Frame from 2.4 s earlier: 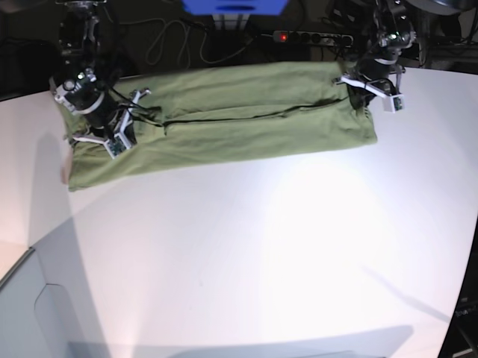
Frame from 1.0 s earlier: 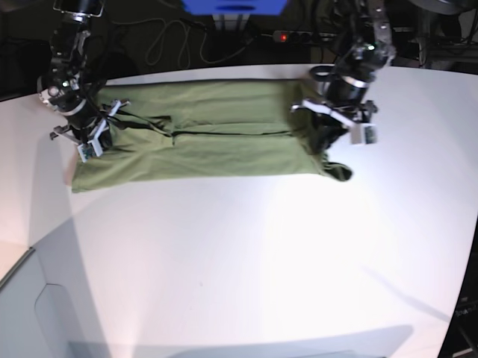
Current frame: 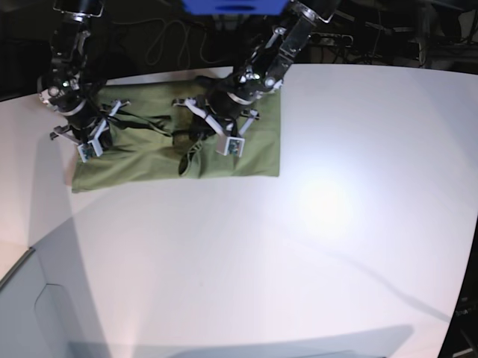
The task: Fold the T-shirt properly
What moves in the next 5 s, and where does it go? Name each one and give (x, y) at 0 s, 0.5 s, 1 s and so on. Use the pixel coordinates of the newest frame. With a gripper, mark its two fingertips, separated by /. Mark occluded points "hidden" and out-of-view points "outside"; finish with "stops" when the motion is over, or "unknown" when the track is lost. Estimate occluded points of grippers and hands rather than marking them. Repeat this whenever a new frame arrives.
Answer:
olive green T-shirt: (179, 132) (178, 132) (178, 132) (178, 132) (178, 132) (178, 132) (178, 132) (176, 132) (168, 133) (166, 132) (164, 131)
robot's left gripper: (212, 144)/(209, 144) (208, 149)/(206, 149) (199, 144)/(181, 140) (249, 140)/(222, 134) (200, 132)/(175, 119) (204, 128)/(179, 115) (192, 138)/(166, 123) (223, 146)/(197, 136) (182, 131)/(158, 118) (191, 151)/(165, 138) (290, 163)/(263, 160)
robot's right gripper: (103, 147)/(102, 148) (103, 147)/(102, 147) (103, 147)/(102, 147) (103, 147)/(102, 147) (103, 147)/(102, 147) (97, 161)/(96, 161) (110, 158)/(79, 169) (94, 153)/(63, 162) (93, 153)/(62, 162) (73, 151)/(43, 155) (75, 148)/(47, 148)

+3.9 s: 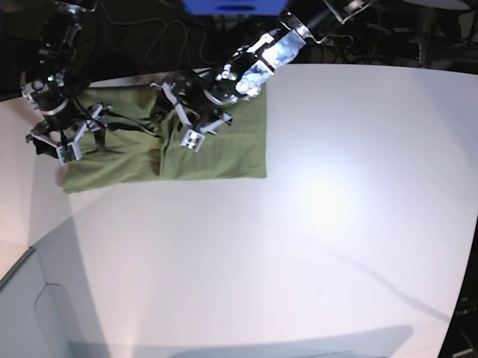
olive green T-shirt: (169, 133) (167, 132) (165, 131) (165, 130) (175, 131) (186, 132) (194, 130) (200, 126) (207, 126) stops
robot's left gripper: (192, 136)/(167, 125) (185, 141)/(160, 128) (286, 165)/(260, 162) (309, 162)/(283, 162) (319, 156)/(294, 158) (308, 162)/(282, 165) (309, 159)/(284, 161) (332, 137)/(307, 140) (341, 123)/(317, 128) (317, 134)/(292, 137) (321, 132)/(296, 135)
robot's right gripper: (93, 152)/(62, 161) (71, 151)/(40, 157) (74, 147)/(46, 148) (76, 146)/(74, 146) (68, 160)/(66, 160) (115, 163)/(113, 164) (192, 154)/(190, 156) (211, 145)/(209, 147) (221, 147)/(219, 148) (234, 139)/(233, 141) (240, 133)/(229, 148)

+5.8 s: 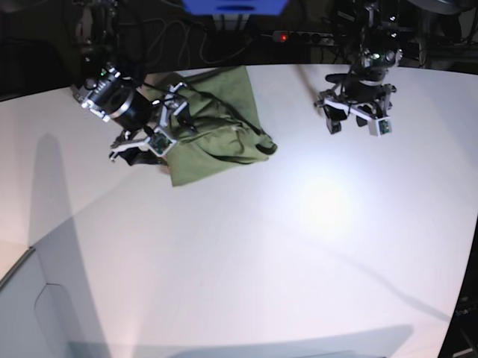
robot's left gripper: (372, 126)/(348, 132) (371, 125)/(347, 132) (371, 126)/(347, 132) (374, 138)/(349, 145) (353, 135)/(329, 143) (312, 144)/(282, 152) (295, 150)/(265, 156) (297, 150)/(267, 156) (299, 145)/(273, 155) (284, 155)/(283, 156) (287, 162)/(286, 162)
robot's right gripper: (188, 143)/(163, 167) (184, 140)/(183, 140) (226, 106)/(225, 107) (234, 85)/(216, 116) (186, 144)/(158, 166) (184, 139)/(157, 160) (182, 138)/(156, 159) (178, 137)/(152, 159) stops

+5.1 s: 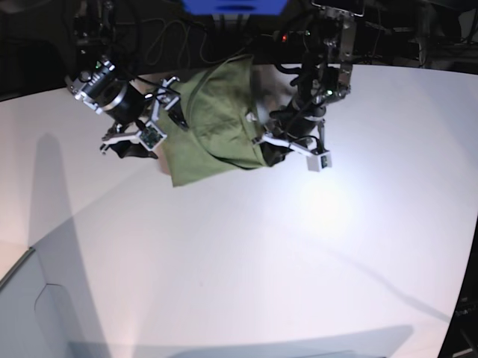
olive green T-shirt: (209, 122) (209, 123) (209, 123) (210, 122) (210, 122) (209, 122) (209, 122) (208, 122) (208, 123) (207, 136) (194, 142)
robot's left gripper: (287, 163)/(286, 163) (288, 165)/(287, 166) (288, 164)/(286, 165) (298, 158)/(289, 162) (309, 164)/(298, 169) (328, 136)/(310, 146) (290, 119)/(270, 127) (279, 119)/(257, 124) (269, 115)/(263, 117) (259, 148)/(257, 148) (218, 178)/(216, 176)
robot's right gripper: (178, 137)/(152, 159) (166, 170)/(165, 171) (176, 171)/(176, 172) (171, 173)/(170, 173) (172, 151)/(171, 152) (159, 123)/(158, 124) (141, 133)/(140, 134) (138, 123)/(137, 123) (138, 115)/(137, 116) (138, 112)/(137, 113) (125, 115)/(124, 116)

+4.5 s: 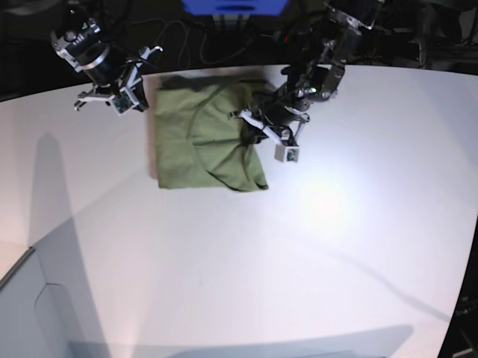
olive green T-shirt: (208, 136) (195, 142) (182, 147) (179, 145) (184, 138) (183, 138) (184, 138) (185, 138) (187, 138) stops
robot's left gripper: (262, 144)/(260, 144) (219, 176)/(217, 174) (188, 188)/(188, 186) (186, 195)/(188, 184) (188, 225)/(188, 205) (311, 252)/(296, 237) (390, 186)/(371, 179) (384, 175)/(365, 168) (384, 163)/(366, 157) (390, 144)/(374, 138) (371, 64)/(371, 64)
robot's right gripper: (138, 112)/(138, 113) (127, 115)/(127, 115) (96, 116)/(95, 116) (98, 120)/(97, 121) (99, 123)/(98, 124) (111, 142)/(110, 142) (118, 125)/(117, 126) (119, 115)/(118, 115) (125, 107)/(125, 107) (112, 105)/(111, 105) (99, 50)/(98, 50)

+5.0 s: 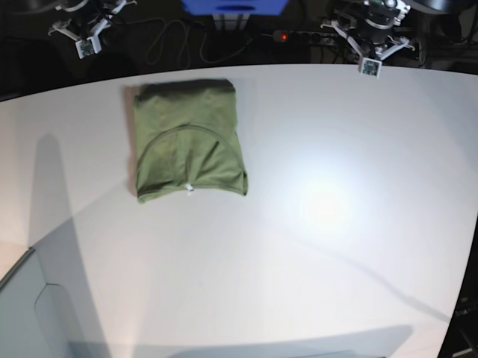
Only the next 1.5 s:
robot's left gripper: (369, 57)/(369, 57) (342, 5)/(342, 5) (334, 6)/(334, 6) (325, 7)/(325, 7)
robot's right gripper: (101, 45)/(100, 45) (126, 17)/(125, 17) (146, 20)/(145, 20) (122, 29)/(121, 29)

